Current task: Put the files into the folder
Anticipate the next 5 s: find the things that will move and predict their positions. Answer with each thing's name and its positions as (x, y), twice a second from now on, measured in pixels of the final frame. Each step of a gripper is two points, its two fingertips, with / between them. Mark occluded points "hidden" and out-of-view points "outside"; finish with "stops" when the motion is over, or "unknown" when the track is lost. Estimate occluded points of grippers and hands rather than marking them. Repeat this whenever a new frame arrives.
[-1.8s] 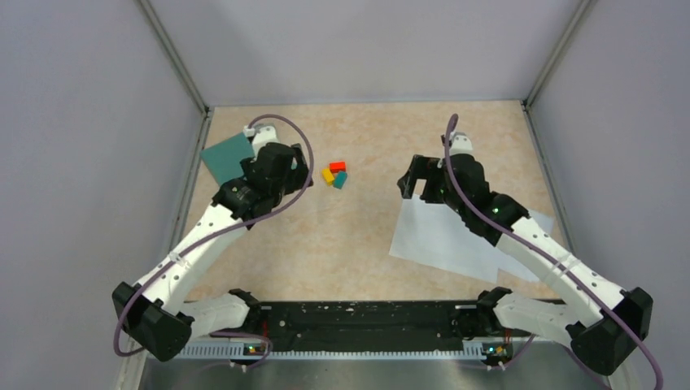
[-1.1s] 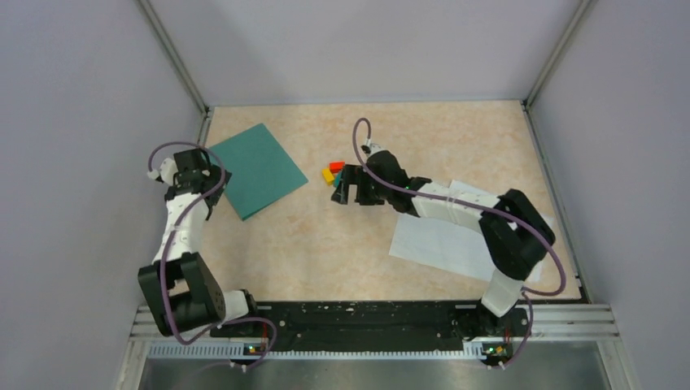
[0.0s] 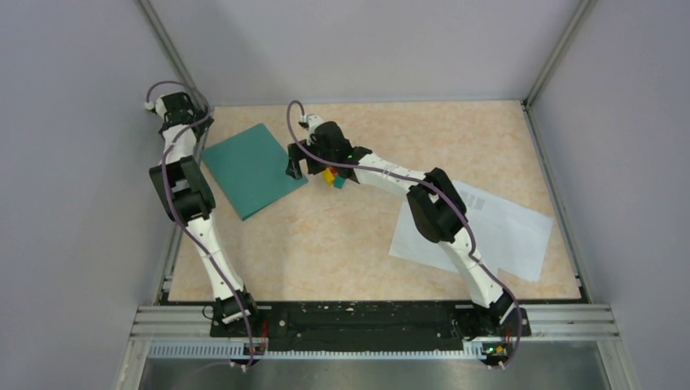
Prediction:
green folder: (254, 170) (254, 170) (262, 174) (268, 178) (268, 180) (268, 180) (268, 180) (263, 176) (254, 151) (256, 100) (374, 92)
robot's left gripper: (191, 145)/(206, 126) (207, 146)/(219, 127) (213, 161)/(224, 141) (217, 180)/(228, 160) (217, 185)/(228, 165) (216, 186)/(228, 166) (215, 186)/(227, 166) (212, 189)/(225, 169) (175, 169)/(187, 141) (176, 148)/(191, 116) (209, 129)/(227, 101)
robot's right gripper: (286, 173)/(308, 163) (292, 176)/(314, 165) (304, 193)/(326, 185) (294, 204)/(315, 204) (291, 204)/(309, 211) (291, 205)/(307, 214) (289, 202)/(302, 211) (291, 201)/(294, 204) (279, 183)/(279, 183) (280, 127)/(280, 127) (368, 95)/(369, 95)

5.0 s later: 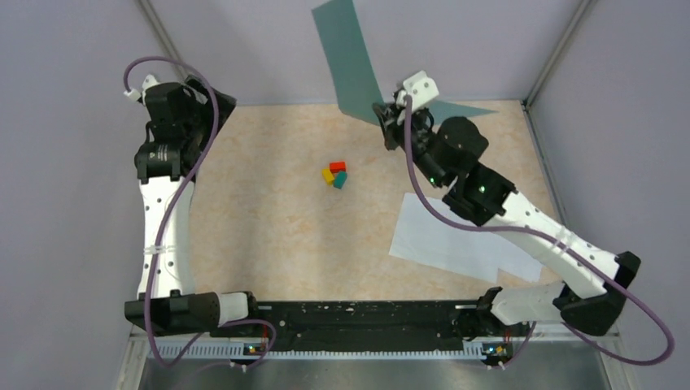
green folder: (383, 92) (380, 155) (378, 218) (373, 234) (369, 237) (367, 244) (364, 254) (363, 256) (362, 251) (361, 247) (358, 229)
robot's left gripper: (214, 128)/(232, 99) (263, 144)/(281, 120) (268, 196)/(288, 174) (274, 219)/(291, 197) (281, 235)/(288, 227) (282, 230)/(282, 230) (277, 237)/(277, 237) (277, 240)/(277, 240) (278, 240)/(278, 240) (277, 238)/(277, 238) (277, 234)/(277, 234)
robot's right gripper: (373, 103)/(373, 103) (367, 212)/(367, 212) (355, 244)/(355, 244) (345, 260)/(345, 259) (341, 270)/(341, 270) (340, 269)/(342, 265) (332, 301)/(349, 273) (356, 266)/(383, 250) (370, 265)/(384, 259) (367, 249)/(378, 245) (367, 233)/(377, 230)

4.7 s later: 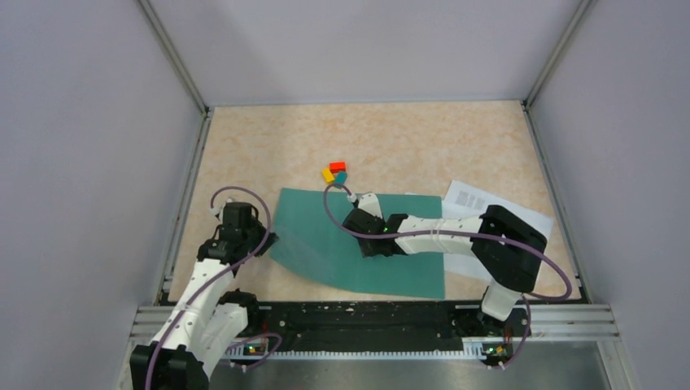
green folder: (360, 243) (357, 216) (356, 196) (355, 200) (349, 210) (349, 210) (349, 210) (349, 210) (333, 211) (316, 211) (311, 213)
red block: (337, 167) (336, 162) (334, 144) stops
yellow block: (328, 176) (325, 167) (322, 150) stops
teal block: (340, 180) (342, 167) (339, 151) stops
robot's left gripper: (277, 238)/(277, 238) (279, 232)/(279, 232) (281, 213)/(281, 213) (272, 217)/(281, 211) (266, 211)/(285, 201) (342, 201)/(362, 199) (345, 205)/(353, 205) (345, 204)/(354, 204) (349, 205)/(352, 205) (318, 206)/(319, 206) (302, 206)/(309, 207)
robot's right gripper: (368, 246)/(378, 242) (367, 222)/(377, 219) (365, 201)/(374, 199) (365, 207)/(373, 205) (366, 215)/(386, 213) (417, 205)/(442, 211) (416, 211)/(441, 216) (416, 209)/(440, 215) (416, 209)/(440, 214) (418, 208)/(443, 213) (433, 211)/(458, 219)

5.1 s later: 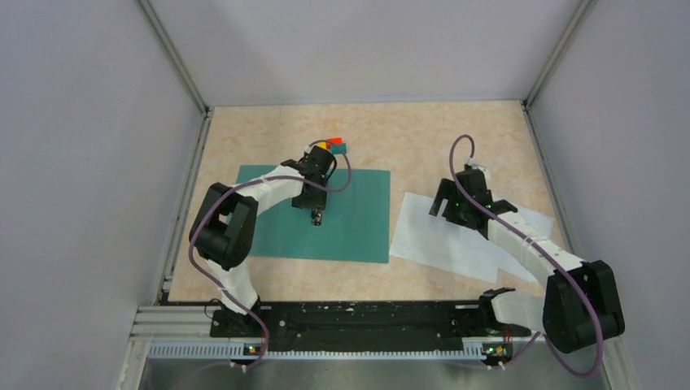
blank white sheet: (448, 236) (450, 236) (451, 236) (451, 236) (453, 236) (457, 235) (459, 235) (459, 233) (459, 229) (460, 227) (455, 225)
robot's left gripper: (303, 207)/(318, 209) (366, 218)/(386, 220) (386, 233)/(405, 236) (393, 241)/(412, 244) (399, 246)/(416, 247) (403, 240)/(418, 241) (401, 230)/(420, 232) (398, 235)/(419, 237) (403, 236)/(420, 238) (406, 228)/(418, 228) (411, 219)/(411, 219)
robot's right gripper: (433, 209)/(459, 218) (452, 216)/(478, 230) (473, 217)/(498, 238) (478, 224)/(501, 247) (473, 225)/(495, 247) (469, 224)/(491, 246) (460, 224)/(481, 245) (459, 224)/(479, 246) (454, 219)/(474, 240) stops

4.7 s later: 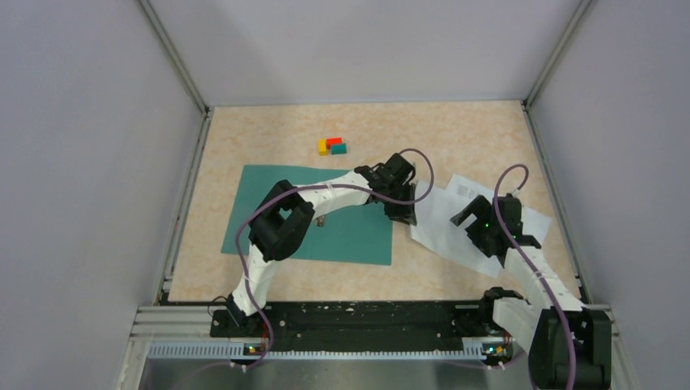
green folder: (312, 214) (312, 214) (312, 214) (312, 214) (312, 214) (312, 214) (312, 214) (315, 214) (319, 214) (324, 214) (338, 216)
blank white sheet: (460, 227) (450, 223) (406, 185) (376, 159) (376, 157) (371, 177) (384, 210) (402, 180) (411, 166) (414, 168) (416, 170)
robot's left gripper: (411, 224)/(416, 223) (403, 211)/(403, 211) (356, 174)/(356, 174) (337, 162)/(337, 162) (335, 160)/(335, 160) (288, 129)/(311, 131) (306, 199)/(314, 197) (315, 211)/(325, 208) (322, 211)/(331, 209) (318, 209)/(328, 207) (340, 211)/(347, 210)
robot's right gripper: (453, 220)/(473, 241) (451, 195)/(475, 211) (427, 143)/(445, 134) (406, 157)/(411, 130) (390, 162)/(390, 161) (391, 171)/(391, 171) (404, 199)/(404, 199) (415, 165)/(415, 165) (426, 156)/(426, 156) stops

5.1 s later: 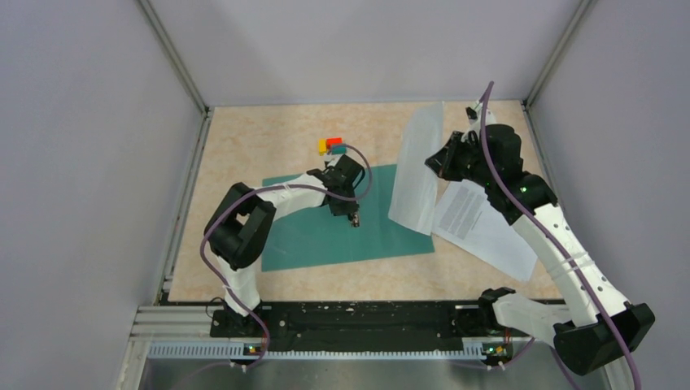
blank white sheet: (416, 170) (385, 169) (370, 187) (374, 194) (359, 205) (356, 212) (347, 208) (340, 203) (331, 203) (323, 208) (317, 210)
robot's left gripper: (347, 213)/(354, 211) (336, 205)/(351, 201) (275, 236)/(295, 224) (267, 246)/(288, 232) (265, 247)/(286, 233) (265, 247)/(286, 232) (268, 248)/(288, 233) (267, 248)/(288, 233) (267, 246)/(291, 229) stops
robot's right gripper: (427, 160)/(427, 160) (405, 157)/(405, 157) (380, 180)/(381, 180) (388, 184)/(388, 184) (368, 197)/(368, 197) (364, 201)/(364, 201) (357, 192)/(358, 192) (354, 191)/(354, 191) (341, 191)/(341, 191) (335, 195)/(335, 195) (330, 198)/(330, 198)

